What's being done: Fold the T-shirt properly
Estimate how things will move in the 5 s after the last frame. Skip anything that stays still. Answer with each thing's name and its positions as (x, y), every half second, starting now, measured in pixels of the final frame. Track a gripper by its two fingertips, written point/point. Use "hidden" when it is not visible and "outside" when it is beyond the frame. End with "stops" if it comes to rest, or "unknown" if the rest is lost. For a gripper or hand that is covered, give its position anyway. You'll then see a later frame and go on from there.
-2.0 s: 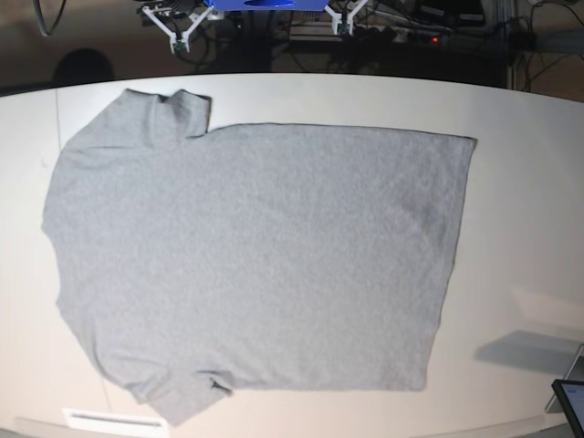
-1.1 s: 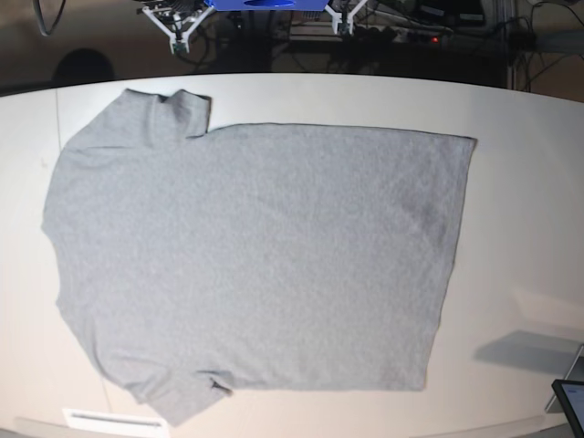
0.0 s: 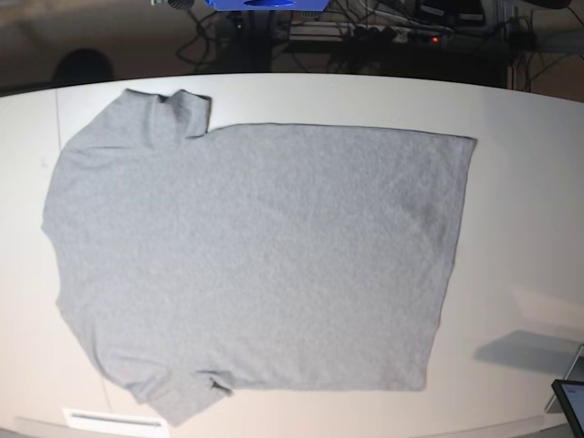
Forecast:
robot's left gripper: outside outside (452, 11)/(451, 11) (489, 83)/(489, 83) (518, 110)/(517, 110) (514, 115)/(513, 115) (513, 115)/(512, 115) (509, 106)/(509, 106) (509, 103)/(509, 103) (509, 104)/(508, 104) (505, 115)/(486, 122)
robot's right gripper: outside (108, 14)/(103, 14) (49, 63)/(45, 62) (67, 142)/(62, 141) (66, 150)/(61, 149) (47, 129)/(42, 126) (76, 125)/(59, 112) (84, 153)/(69, 138) (86, 153)/(73, 140) (84, 139)/(83, 139) (92, 141)/(92, 141)

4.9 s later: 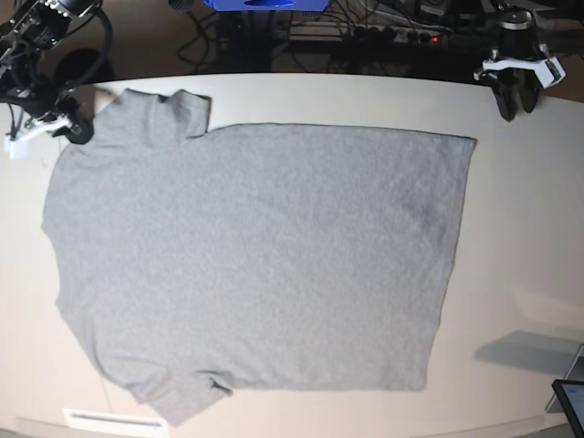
grey T-shirt: (249, 253) (250, 253) (250, 253) (250, 253) (250, 252) (250, 250) (253, 250) (257, 262) (259, 275) (259, 282) (258, 281)
robot's left gripper: (519, 108)/(502, 115) (482, 122)/(463, 128) (473, 137)/(456, 145) (471, 147)/(454, 155) (459, 151)/(454, 153) (455, 148)/(454, 149) (463, 154)/(462, 154) (489, 176)/(487, 176) (499, 197)/(498, 197) (502, 222)/(501, 223) (479, 194)/(478, 195)
robot's right gripper: (85, 139)/(84, 139) (103, 144)/(103, 144) (103, 144)/(102, 144) (103, 144)/(102, 144) (103, 144)/(102, 144) (102, 145)/(102, 144) (78, 163)/(78, 163) (69, 184)/(69, 183) (72, 214)/(72, 214) (81, 237)/(80, 236) (62, 223)/(62, 223)

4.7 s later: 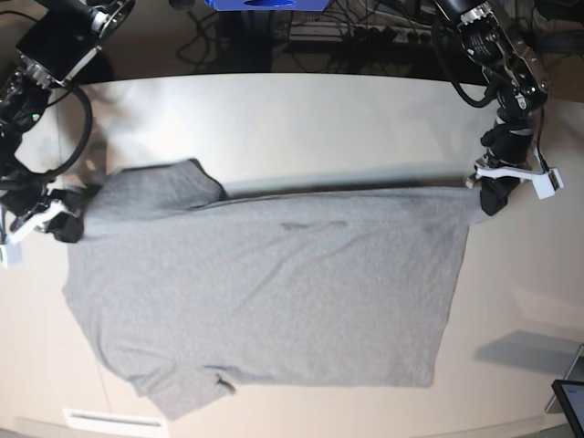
grey T-shirt: (258, 284) (258, 279) (258, 277) (257, 286) (257, 295) stops
robot's left gripper: (486, 210)/(485, 210) (479, 188)/(478, 189) (482, 205)/(481, 206) (478, 218)/(477, 219) (469, 235)/(469, 236) (461, 247)/(460, 248) (466, 248)/(465, 249) (439, 254)/(438, 254) (492, 234)/(467, 246) (490, 196)/(475, 199) (478, 176)/(473, 177)
robot's right gripper: (74, 237)/(73, 237) (64, 226)/(63, 226) (63, 240)/(63, 240) (66, 254)/(66, 254) (83, 272)/(82, 272) (78, 280)/(77, 280) (101, 276)/(101, 276) (94, 279)/(93, 279) (89, 285)/(61, 277) (94, 227)/(71, 213) (129, 193)/(112, 181)

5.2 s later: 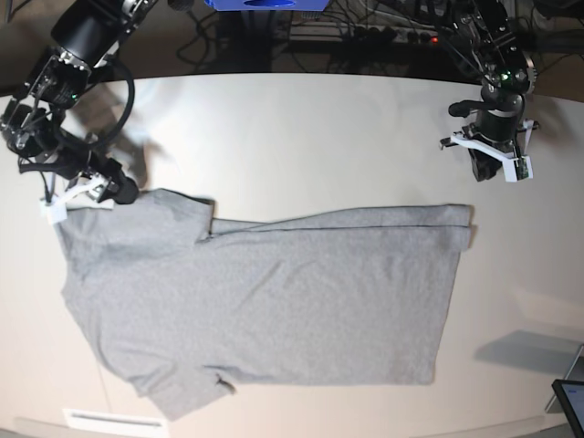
robot's left gripper: (478, 172)/(473, 173) (478, 168)/(473, 169) (478, 168)/(473, 169) (478, 168)/(473, 169) (476, 152)/(471, 153) (475, 140)/(470, 141) (474, 132)/(469, 133) (473, 132)/(468, 133) (490, 171)/(485, 172) (462, 215)/(457, 216) (484, 247)/(447, 250)
robot's right gripper: (131, 197)/(116, 185) (143, 208)/(127, 197) (137, 212)/(136, 211) (169, 266)/(168, 266) (180, 306)/(180, 306) (176, 332)/(175, 332) (168, 345)/(167, 344) (172, 338)/(157, 330) (170, 307)/(145, 311) (156, 267)/(122, 277) (148, 257)/(116, 265)

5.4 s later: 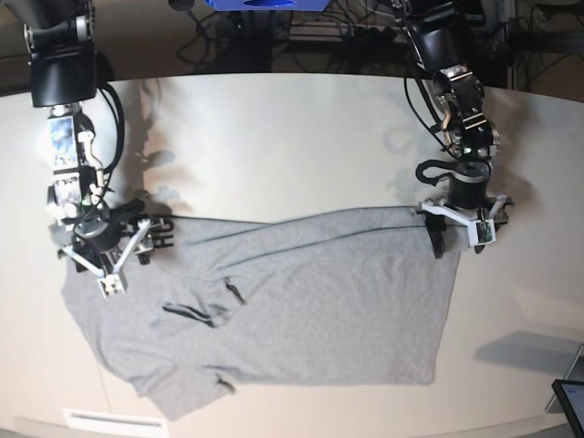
grey T-shirt: (256, 301) (260, 293) (260, 276) (256, 252) (255, 242) stops
robot's left gripper: (471, 247)/(437, 252) (457, 217)/(423, 220) (482, 201)/(447, 199) (488, 185)/(453, 181) (493, 156)/(458, 150) (494, 146)/(458, 138) (499, 180)/(462, 178) (480, 146)/(470, 148) (496, 157)/(493, 159) (494, 163)/(484, 172) (483, 181)/(472, 190)
robot's right gripper: (143, 263)/(112, 270) (139, 253)/(109, 258) (143, 225)/(112, 231) (133, 196)/(101, 200) (134, 170)/(103, 175) stops

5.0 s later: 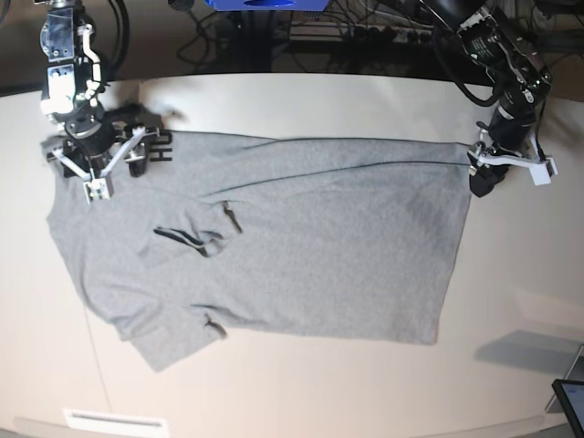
robot's left gripper: (483, 181)/(472, 190) (479, 172)/(470, 182) (479, 168)/(470, 177) (479, 166)/(469, 176) (479, 176)/(469, 186) (473, 175)/(464, 185) (470, 176)/(467, 179) (479, 179)/(471, 187) (473, 186)/(473, 186) (462, 205)/(461, 206) (467, 223)/(466, 224)

